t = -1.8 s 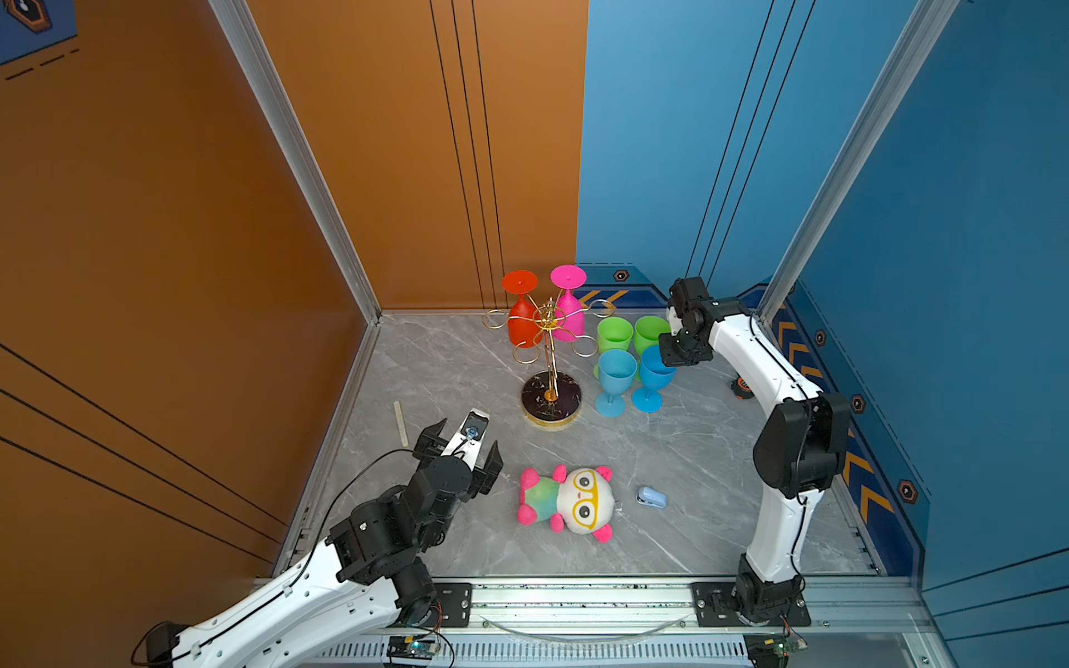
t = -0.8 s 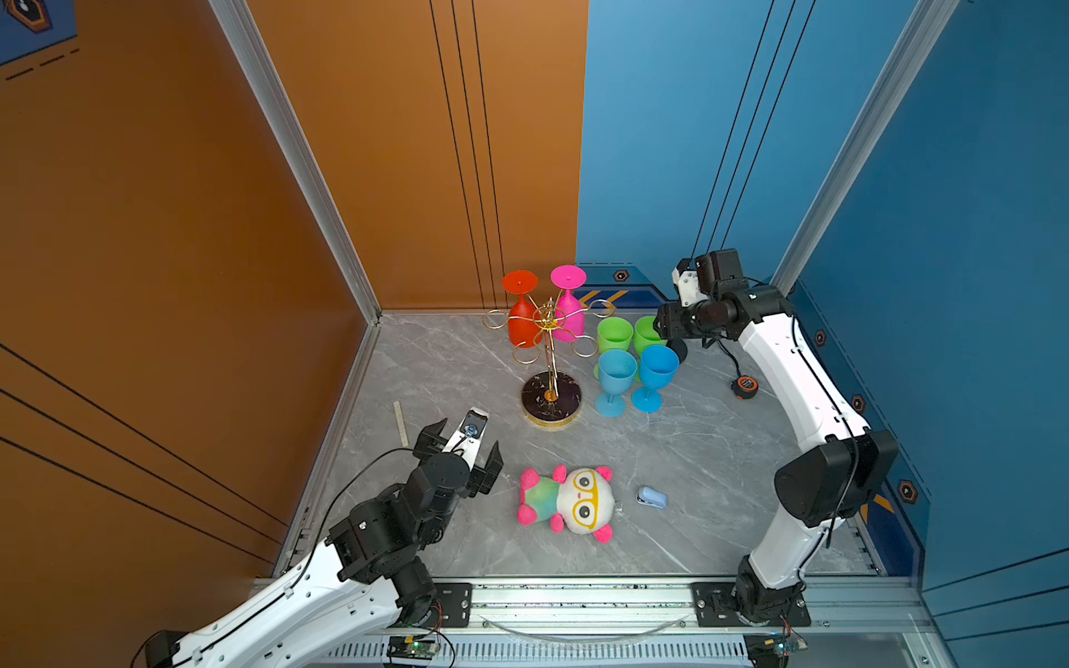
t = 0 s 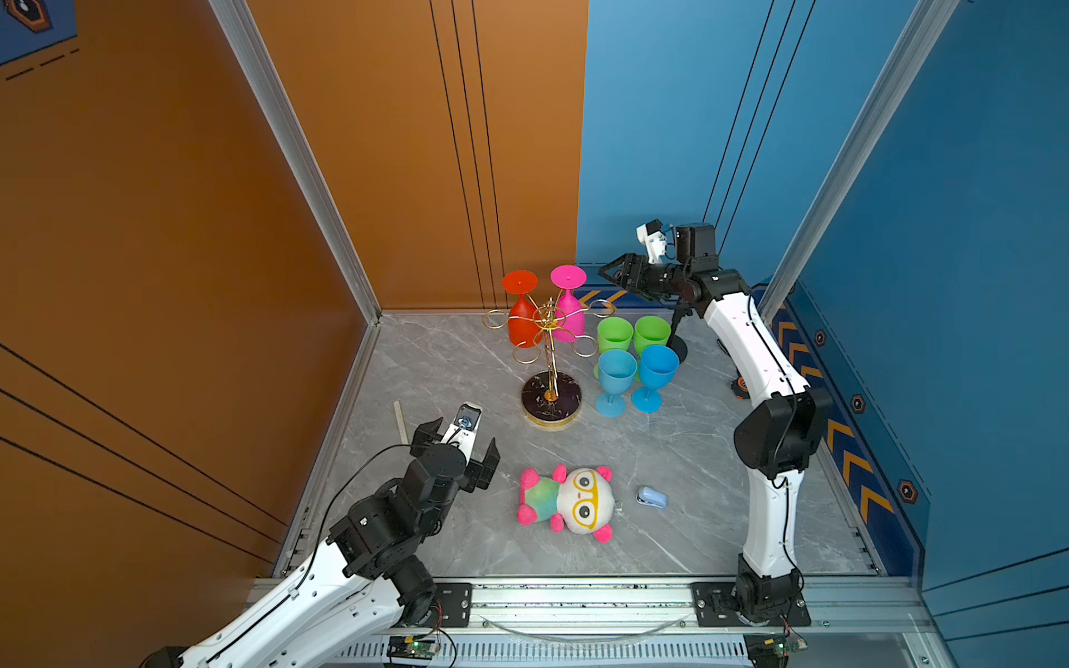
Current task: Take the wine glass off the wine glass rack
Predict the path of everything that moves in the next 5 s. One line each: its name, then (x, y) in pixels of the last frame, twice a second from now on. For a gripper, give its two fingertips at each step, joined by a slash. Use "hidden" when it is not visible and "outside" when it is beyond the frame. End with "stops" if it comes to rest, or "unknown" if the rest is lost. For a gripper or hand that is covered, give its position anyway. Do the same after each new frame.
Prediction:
pink wine glass: (568, 307) (568, 307) (568, 307) (570, 300) (570, 294) (568, 291) (570, 295) (573, 300) (576, 302) (591, 297) (621, 291)
robot's right gripper: (600, 271)/(616, 280) (579, 272)/(593, 282) (576, 276)/(585, 283) (577, 275)/(580, 278) (578, 269)/(578, 270) (570, 274)/(571, 275) (573, 278)/(574, 278) (575, 283)/(576, 283) (576, 288)/(577, 288) (592, 281)/(593, 281) (627, 271)/(627, 271)

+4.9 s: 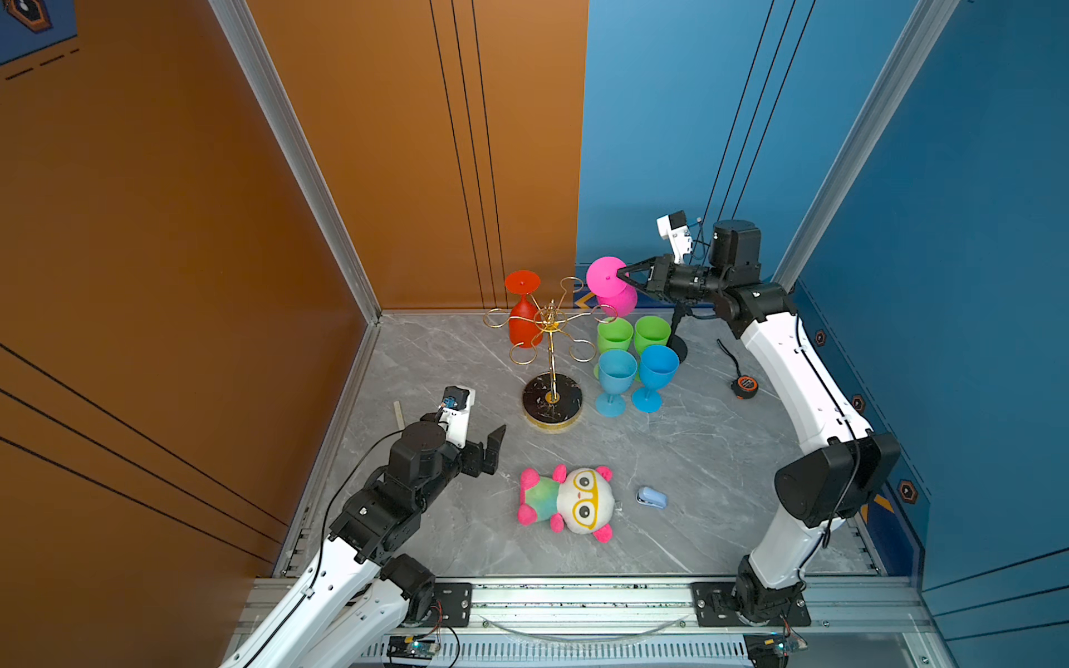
pink wine glass: (613, 287) (651, 306) (642, 385) (609, 413) (576, 423) (573, 424) (568, 430) (555, 441) (561, 443) (565, 439) (565, 434)
robot's left gripper: (458, 413)/(503, 428) (486, 415)/(523, 433) (528, 407)/(552, 431) (547, 422)/(557, 442) (554, 436)/(558, 447) (558, 443)/(558, 443) (557, 449)/(557, 450) (547, 479)/(547, 481) (559, 497)/(560, 498) (553, 493)/(553, 494) (547, 483)/(547, 485)
robot's right gripper: (619, 273)/(619, 274) (652, 301)/(653, 301) (650, 400)/(651, 399) (599, 439)/(600, 438) (580, 434)/(581, 433) (578, 434)/(579, 433) (580, 433)/(586, 421) (588, 423)/(601, 408) (585, 415)/(603, 406) (593, 400)/(613, 398) (588, 390)/(606, 388)

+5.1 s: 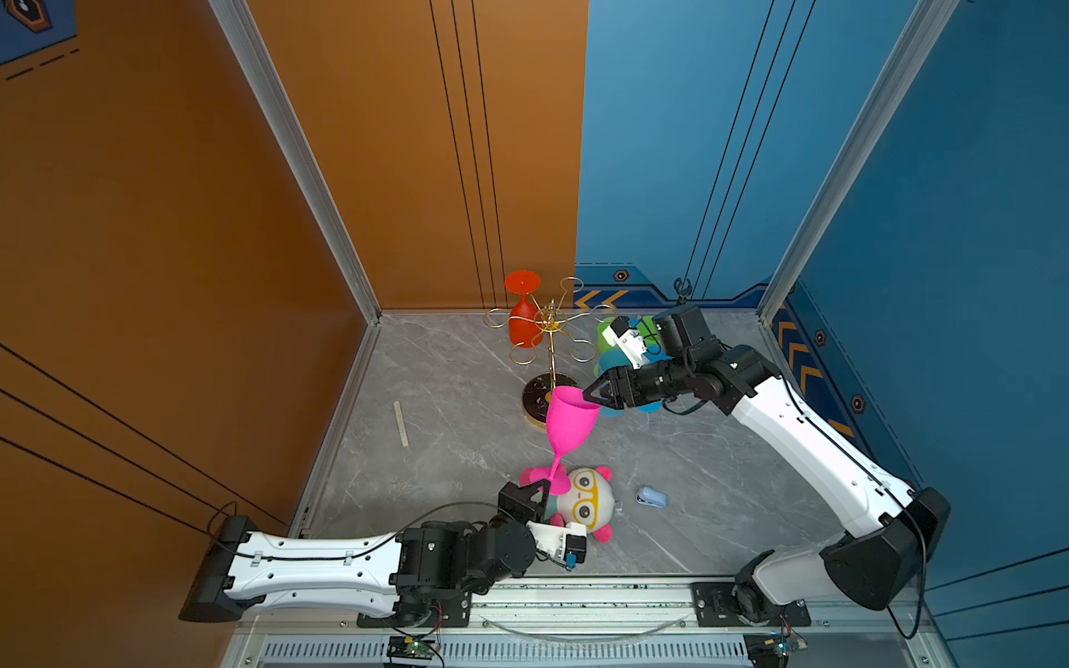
pink wine glass: (565, 433) (566, 434) (568, 433) (585, 420) (607, 413) stops
robot's left gripper: (547, 482)/(547, 483) (541, 479)/(541, 480) (538, 476)/(536, 480) (539, 472)/(537, 486) (503, 429)/(528, 457) (477, 419)/(513, 442) (444, 423)/(488, 434) (441, 424)/(485, 432) (440, 424)/(484, 432) (436, 423)/(480, 429) (422, 393)/(464, 389)
robot's right gripper: (585, 396)/(601, 394) (589, 400)/(594, 399) (591, 404)/(592, 404) (607, 393)/(608, 393) (633, 387)/(634, 387) (639, 399)/(640, 399) (631, 395)/(632, 394) (632, 394)/(633, 394) (631, 395)/(633, 394) (625, 396)/(642, 390) (624, 389)/(659, 378)

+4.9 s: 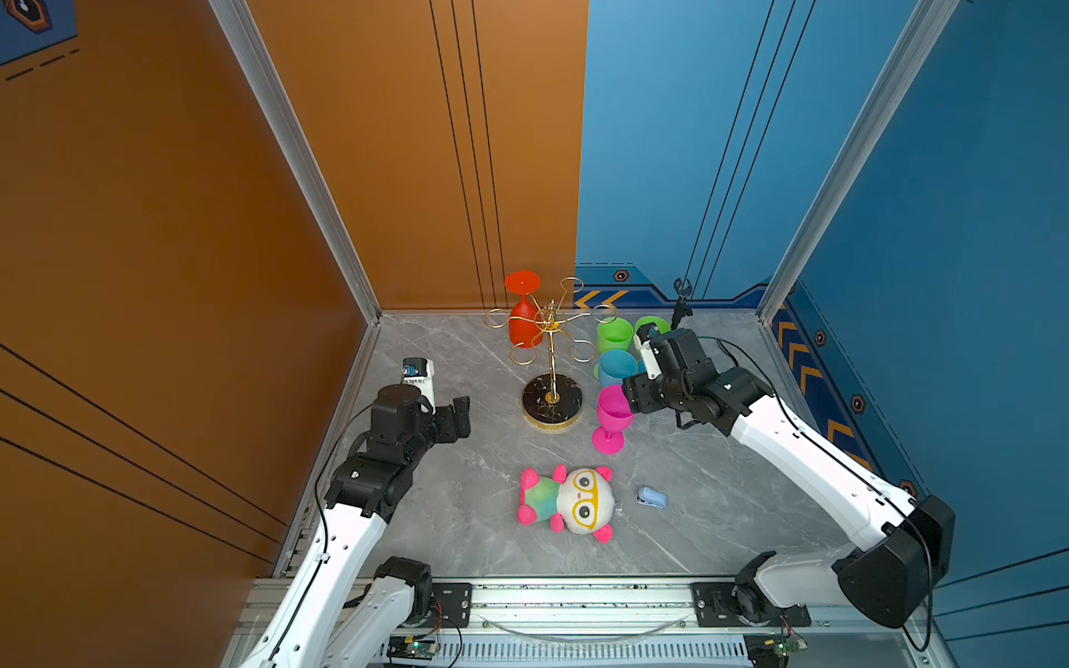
robot's left gripper: (425, 402)/(467, 400) (426, 333)/(460, 323) (468, 295)/(488, 282) (494, 288)/(508, 276) (507, 288)/(517, 279) (513, 283)/(517, 279) (514, 281)/(516, 279) (514, 276)/(515, 275) (516, 276)/(516, 276) (520, 276)/(520, 275) (529, 279)/(529, 278)
robot's right gripper: (624, 389)/(658, 379) (628, 402)/(665, 390) (630, 410)/(666, 398) stops

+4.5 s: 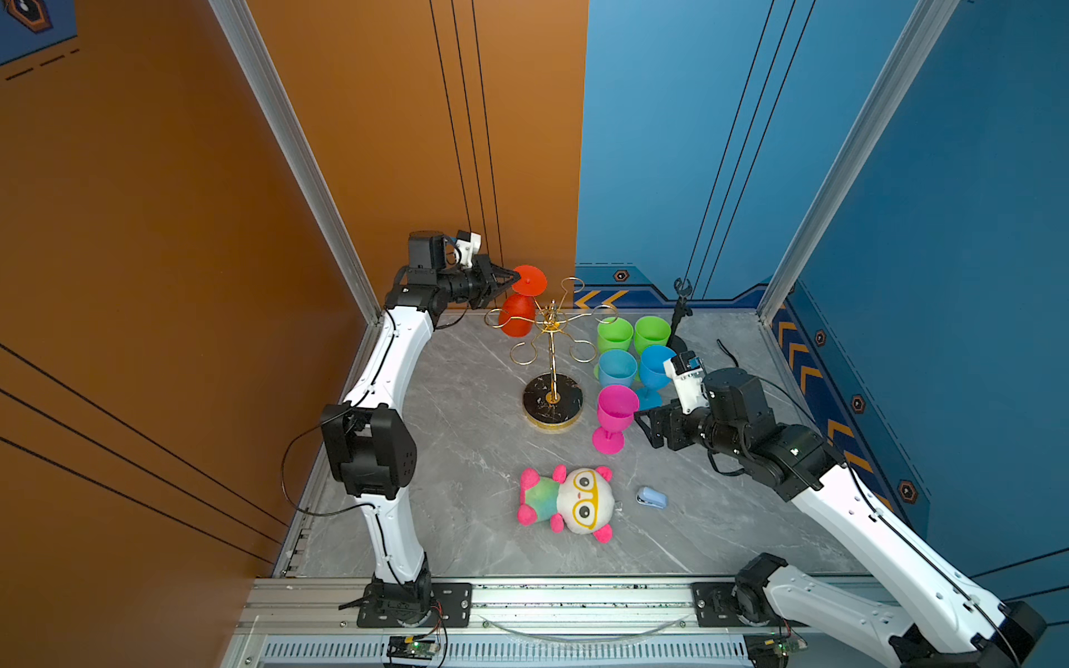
red wine glass: (521, 304) (531, 307) (538, 299) (550, 283) (519, 277) (469, 279) (437, 327) (455, 413) (495, 447) (540, 473) (561, 458)
robot's left gripper: (520, 276)/(520, 275) (529, 279)/(529, 278) (535, 272)/(535, 271) (540, 256)/(541, 255) (516, 239)/(517, 238) (470, 249)/(470, 248) (441, 307)/(442, 306) (475, 404)/(476, 404) (516, 469)/(518, 470) (548, 517)/(549, 519) (556, 510)/(556, 512)
robot's right gripper: (636, 415)/(671, 404) (636, 415)/(671, 404) (637, 418)/(672, 407) (639, 419)/(674, 408) (639, 418)/(674, 408) (636, 419)/(671, 408) (635, 419)/(670, 408) (631, 413)/(666, 404) (630, 408)/(665, 401) (619, 410)/(652, 404) (606, 408)/(635, 403)

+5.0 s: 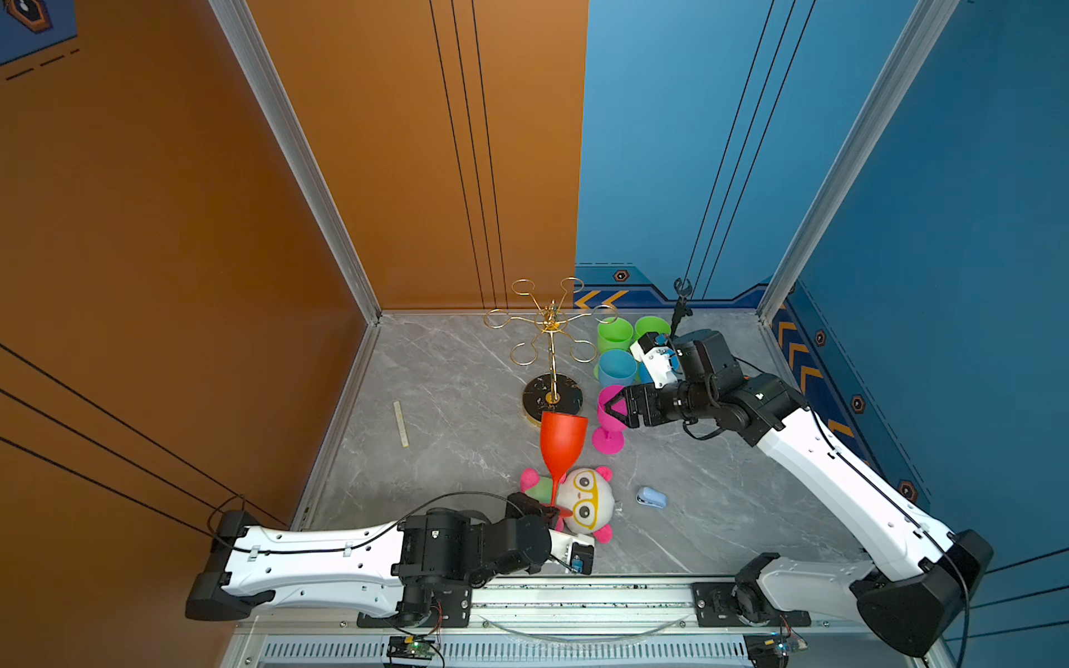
red wine glass: (561, 458) (563, 444) (573, 439) (575, 439) (577, 437) (588, 427) (614, 428) (648, 437) (669, 429) (663, 415) (658, 411)
robot's left gripper: (556, 510)/(556, 512) (551, 495)/(550, 496) (552, 486)/(552, 487) (550, 484)/(550, 485) (550, 483)/(547, 486) (555, 478)/(546, 491) (549, 458)/(561, 486) (489, 422)/(522, 442) (457, 418)/(497, 432) (441, 424)/(487, 433) (441, 425)/(490, 434)
robot's right gripper: (606, 408)/(635, 403) (594, 412)/(620, 405) (591, 417)/(608, 412) (595, 418)/(599, 416) (597, 417)/(598, 417) (610, 408)/(611, 407) (633, 412)/(634, 412) (673, 417)/(675, 416) (691, 414)/(693, 414) (685, 398)/(686, 398) (678, 395)/(680, 395)

